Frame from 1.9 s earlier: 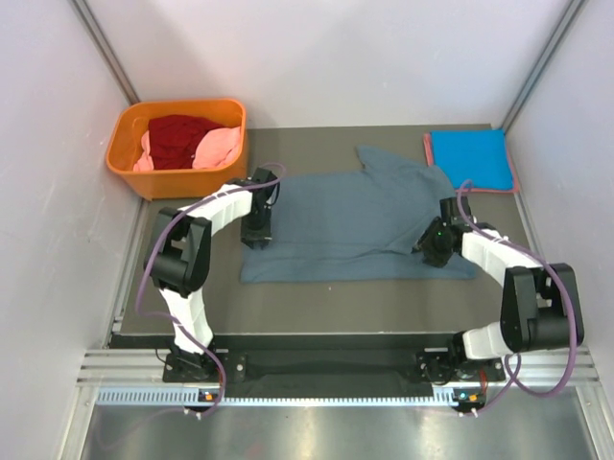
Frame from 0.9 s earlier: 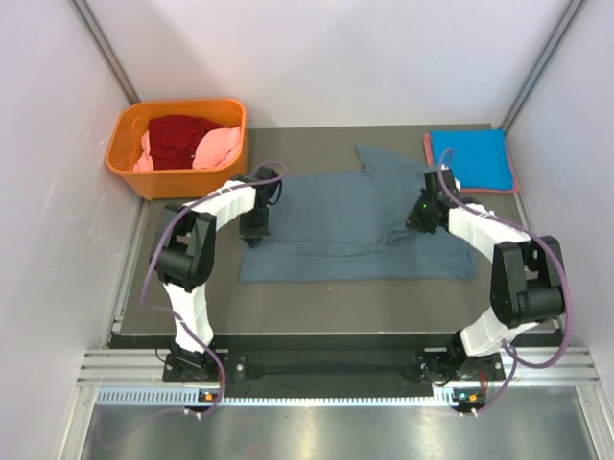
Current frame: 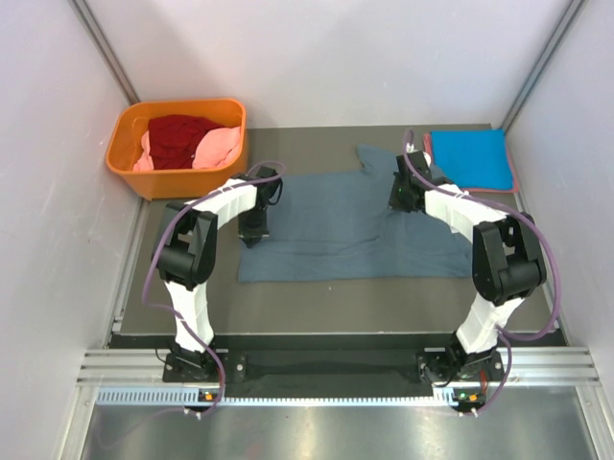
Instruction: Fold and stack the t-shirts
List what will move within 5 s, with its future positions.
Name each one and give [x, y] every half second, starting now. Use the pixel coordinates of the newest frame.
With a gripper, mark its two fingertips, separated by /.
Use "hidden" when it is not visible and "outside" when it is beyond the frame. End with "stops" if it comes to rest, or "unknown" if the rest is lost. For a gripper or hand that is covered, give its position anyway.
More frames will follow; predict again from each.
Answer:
robot's left gripper: [249, 246]/[249, 246] [244, 246]/[244, 246] [240, 245]/[247, 245] [293, 206]/[304, 205] [352, 208]/[360, 207] [372, 210]/[380, 210] [376, 210]/[377, 210] [378, 211]/[378, 211] [372, 210]/[372, 210] [367, 205]/[367, 205] [362, 204]/[362, 204]
robot's right gripper: [393, 206]/[393, 206] [396, 205]/[396, 205] [377, 199]/[380, 199] [415, 186]/[424, 187] [435, 193]/[443, 194] [435, 198]/[441, 199] [431, 201]/[437, 201] [429, 199]/[429, 199] [430, 194]/[430, 194] [425, 183]/[425, 183] [420, 175]/[420, 175]

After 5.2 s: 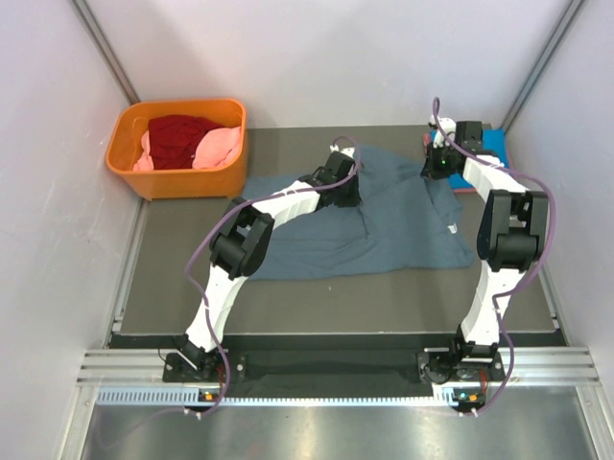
robot's left gripper: [360, 202]/[360, 202] [357, 204]/[357, 204] [334, 210]/[342, 209] [325, 236]/[333, 235] [315, 231]/[325, 231] [269, 222]/[279, 218] [238, 255]/[246, 250] [243, 268]/[249, 265] [244, 275]/[246, 274] [239, 282]/[239, 282] [231, 285]/[231, 285]
robot's right gripper: [422, 174]/[422, 174] [419, 176]/[419, 176] [427, 187]/[434, 191] [474, 252]/[481, 259] [469, 260]/[475, 268] [473, 268]/[473, 268] [479, 276]/[479, 276] [476, 275]/[476, 275] [475, 275]/[475, 276] [474, 274]/[474, 274] [470, 280]/[470, 280]

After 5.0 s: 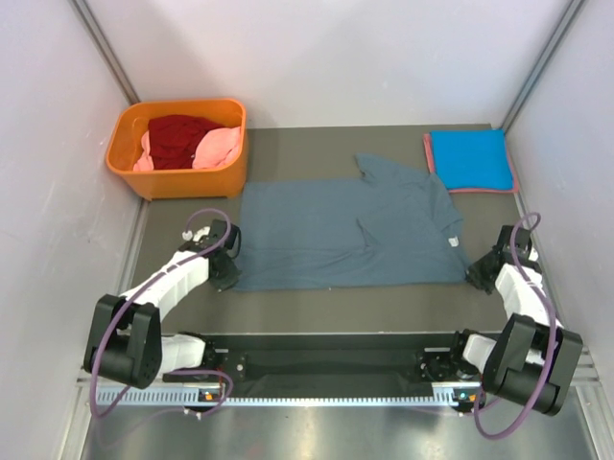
robot's left gripper: [231, 285]/[231, 285] [223, 285]/[229, 282] [241, 258]/[245, 257] [228, 258]/[231, 257] [229, 247]/[233, 245] [278, 185]/[281, 184] [277, 183]/[282, 184] [261, 182]/[268, 184] [253, 179]/[262, 181] [259, 179]/[267, 181] [262, 177]/[271, 179]
robot's right gripper: [470, 280]/[470, 280] [470, 287]/[470, 287] [470, 287]/[470, 287] [471, 295]/[471, 295] [469, 292]/[473, 298] [464, 222]/[474, 230] [412, 171]/[424, 174] [388, 162]/[404, 163] [389, 171]/[405, 169] [390, 171]/[403, 169] [396, 171]/[396, 171]

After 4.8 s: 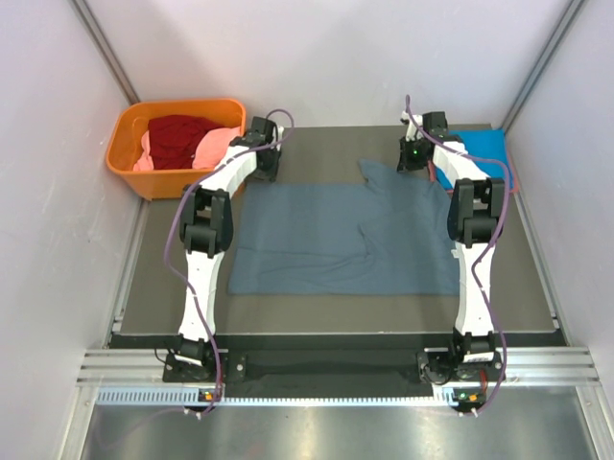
grey-blue t-shirt: [355, 237] [355, 237] [355, 237] [355, 237] [355, 237] [355, 239] [354, 248] [353, 253] stops
robot's left gripper: [263, 179]/[272, 181] [260, 182]/[269, 184] [264, 184]/[272, 186] [271, 186]/[271, 186] [269, 188]/[269, 188] [266, 188]/[266, 188] [264, 204]/[264, 204] [266, 219]/[266, 219] [260, 240]/[260, 240] [250, 240]/[250, 240] [245, 239]/[248, 238]
robot's right gripper: [396, 171]/[397, 171] [396, 170]/[396, 170] [396, 169]/[396, 169] [399, 167]/[399, 167] [404, 173]/[404, 173] [413, 177]/[413, 177] [418, 199]/[418, 199] [424, 213]/[424, 213] [427, 233]/[427, 233] [425, 239]/[425, 239] [423, 239]/[423, 239]

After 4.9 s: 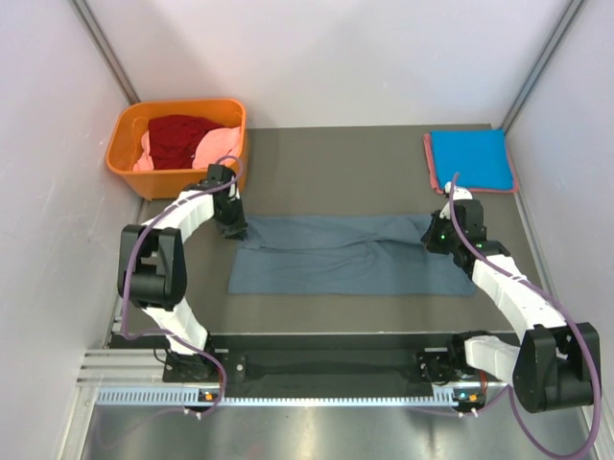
robot's left gripper: [244, 238]/[247, 237] [245, 242]/[249, 241] [247, 243]/[247, 243] [242, 239]/[242, 239] [238, 241]/[238, 241] [238, 244]/[238, 244] [233, 240]/[237, 239] [274, 224]/[278, 223] [292, 212]/[298, 211] [337, 216]/[341, 216] [377, 232]/[382, 233]
robot's right gripper: [423, 239]/[423, 239] [423, 238]/[423, 238] [423, 238]/[423, 238] [424, 238]/[424, 238] [427, 244]/[427, 244] [428, 257]/[428, 257] [425, 260]/[435, 263] [408, 236]/[418, 236] [400, 234]/[409, 234] [393, 231]/[393, 231] [426, 221]/[435, 223]

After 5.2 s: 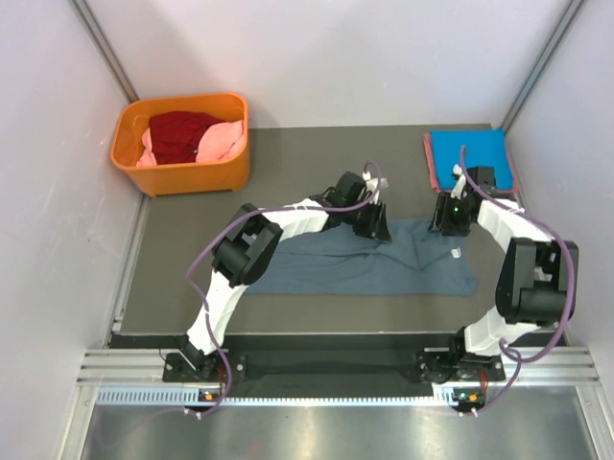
robot's left gripper: [385, 239]/[391, 240] [389, 246]/[394, 247] [387, 257]/[388, 257] [386, 258]/[387, 259] [383, 264]/[386, 265] [380, 266]/[384, 268] [381, 266]/[384, 267] [380, 270]/[381, 270] [377, 274]/[380, 275] [377, 265]/[382, 266] [382, 263]/[382, 263]
robot's right gripper: [429, 231]/[441, 233] [420, 234]/[431, 235] [423, 240]/[426, 240] [426, 235]/[430, 235] [414, 235]/[423, 235] [408, 239]/[416, 238] [409, 243]/[414, 242] [415, 240]/[415, 240] [426, 236]/[427, 236] [413, 237]/[421, 236] [399, 240]/[408, 237]

